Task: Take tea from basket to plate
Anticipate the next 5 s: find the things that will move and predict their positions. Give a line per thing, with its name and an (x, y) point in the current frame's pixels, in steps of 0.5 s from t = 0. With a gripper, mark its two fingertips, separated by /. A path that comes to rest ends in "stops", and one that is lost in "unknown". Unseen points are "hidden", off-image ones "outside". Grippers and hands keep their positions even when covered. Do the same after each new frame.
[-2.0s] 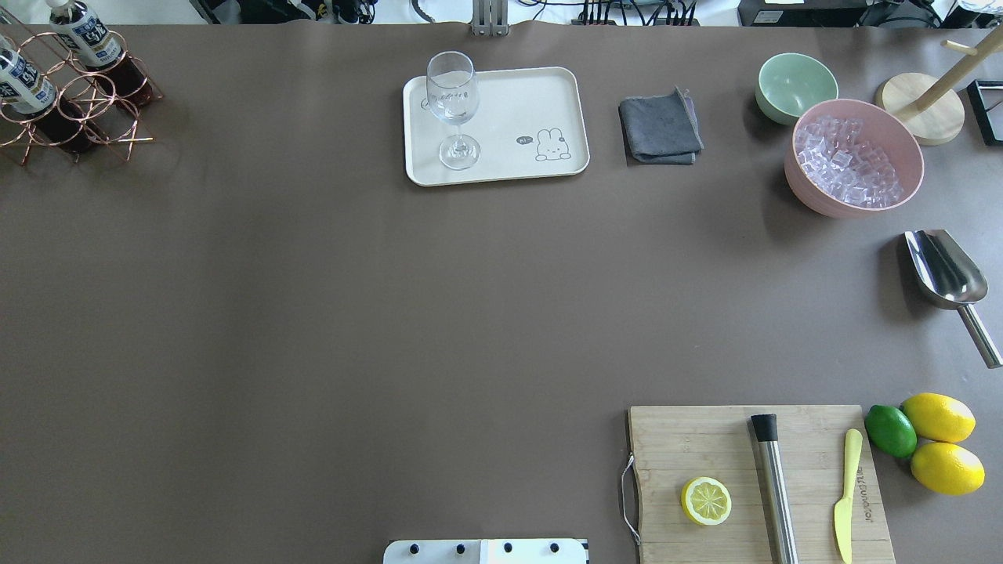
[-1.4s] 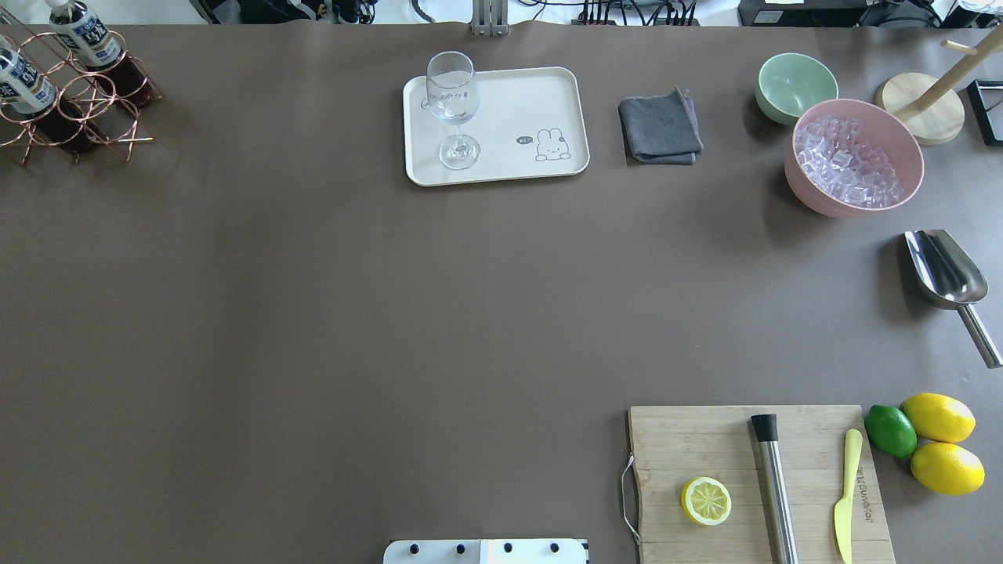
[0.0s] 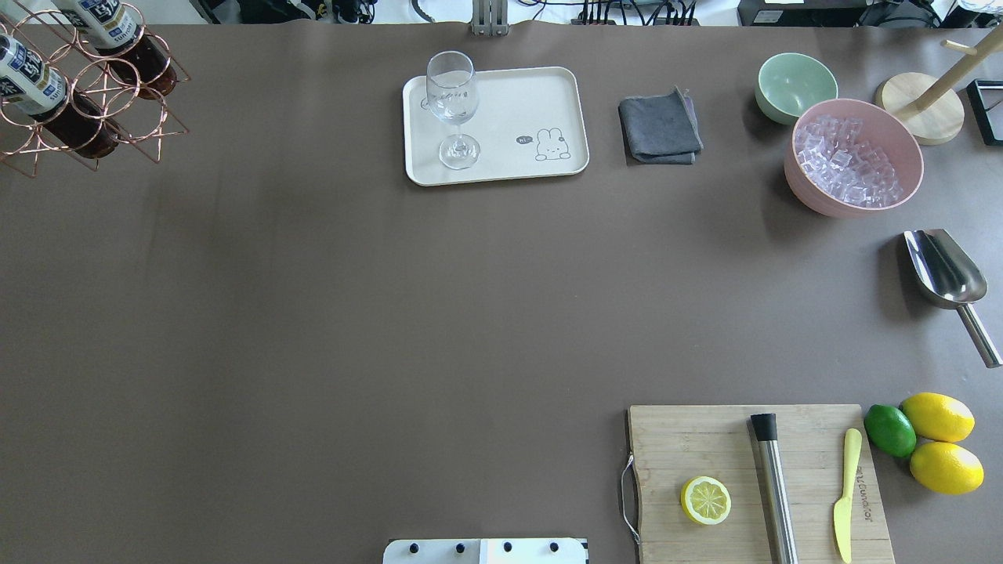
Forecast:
copper wire basket: (75, 86) (110, 202) (210, 230) (316, 249) (405, 283) (433, 343) (454, 339) (474, 329) (485, 352) stops
tea bottle with white cap: (121, 33) (173, 132) (269, 159) (369, 181) (457, 221) (492, 295) (515, 294) (544, 288) (557, 317) (555, 335) (557, 331)
tea bottle with white cap: (44, 89) (76, 198) (187, 234) (306, 263) (405, 305) (433, 369) (454, 363) (470, 353) (479, 378) stops
tea bottle with white cap: hidden (11, 188) (113, 205) (225, 223) (322, 253) (358, 311) (382, 306) (409, 287) (422, 307) stops
robot's left gripper: outside outside (149, 118)/(151, 98) (298, 216)/(298, 198) (351, 256)/(351, 238) (406, 281)/(406, 265) (431, 275)/(431, 258) (467, 279)/(466, 262) (477, 316)/(477, 299) stops

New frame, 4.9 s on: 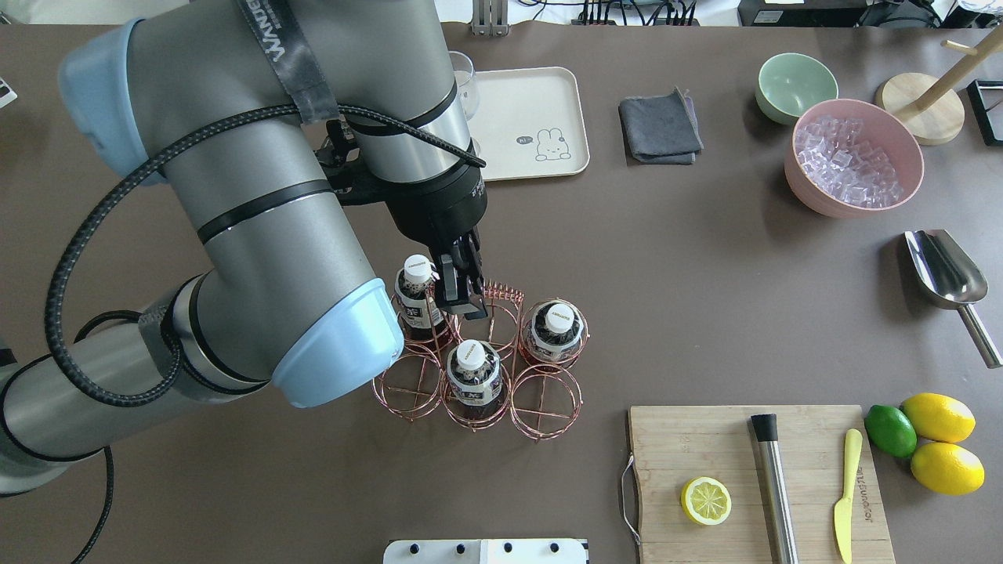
robot's right gripper: outside (955, 198)/(987, 177) (799, 215)/(825, 181) (664, 278)/(688, 236) (606, 304)/(632, 248) (580, 323)/(609, 257) (552, 354)/(582, 287) (549, 352)/(581, 286) (535, 342)/(567, 281) (533, 340)/(562, 284) (537, 324)/(549, 301)

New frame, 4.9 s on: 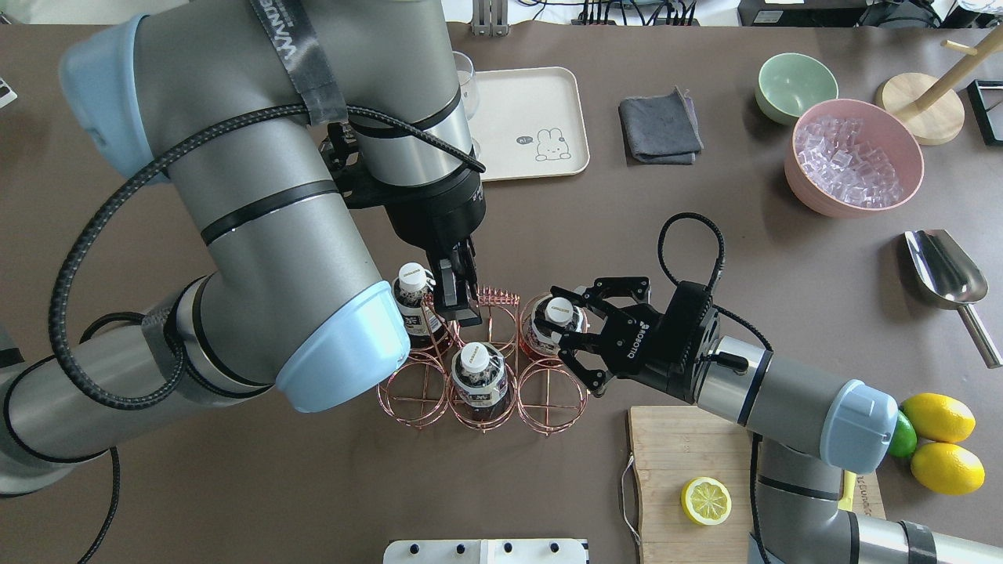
copper wire basket: (483, 357) (484, 356) (484, 356) (483, 356) (484, 356) (484, 356) (483, 356) (458, 344) (428, 329) (279, 242) (150, 167)
tea bottle with white cap: (555, 326) (559, 319) (555, 312) (550, 305) (562, 272) (595, 225) (610, 177) (596, 125) (576, 71) (566, 56) (551, 80)
tea bottle with white cap: (480, 381) (481, 379) (481, 378) (481, 378) (481, 378) (481, 378) (480, 378) (455, 366) (425, 352) (270, 262) (119, 175)
tea bottle with white cap: (417, 307) (417, 307) (416, 307) (415, 307) (415, 307) (415, 307) (414, 307) (386, 300) (351, 291) (216, 194) (83, 112)
robot's left gripper: (472, 329)/(471, 312) (471, 328)/(470, 311) (471, 328)/(470, 311) (471, 329)/(470, 311) (471, 329)/(470, 312) (471, 329)/(470, 312) (470, 330)/(469, 313) (427, 327)/(426, 307) (371, 294)/(370, 274) (192, 168)/(199, 151) outside
robot's right gripper: (534, 330)/(553, 295) (545, 315)/(557, 292) (544, 302)/(557, 279) (535, 291)/(550, 266) (543, 256)/(560, 230) (581, 195)/(598, 171) (594, 149)/(610, 127) (585, 86)/(603, 69) (560, 24)/(578, 12) (555, 2)/outside (543, 38)/(561, 30)

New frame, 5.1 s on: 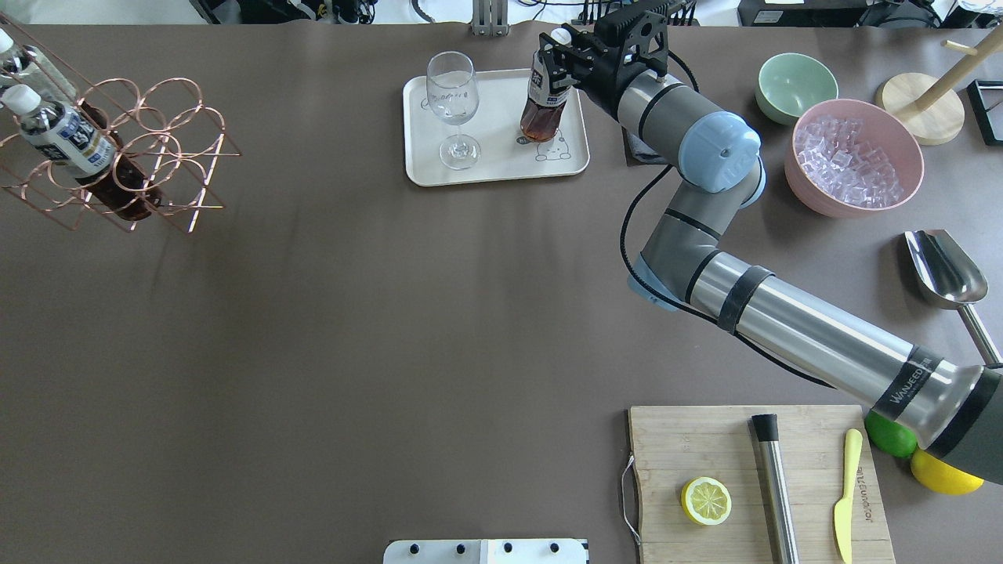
copper wire basket: (119, 149) (78, 133) (83, 126) stops
tea bottle with white cap: (82, 154) (47, 140) (52, 134) stops
tea bottle with white cap: (50, 92) (24, 92) (33, 106) stops
robot's right gripper: (539, 46)/(557, 38) (531, 58)/(549, 50) (525, 69)/(565, 51) (528, 83)/(578, 58) (550, 121)/(596, 92) (571, 176)/(613, 144) (623, 238)/(663, 207) (740, 237)/(784, 213) (896, 260)/(950, 249) outside outside

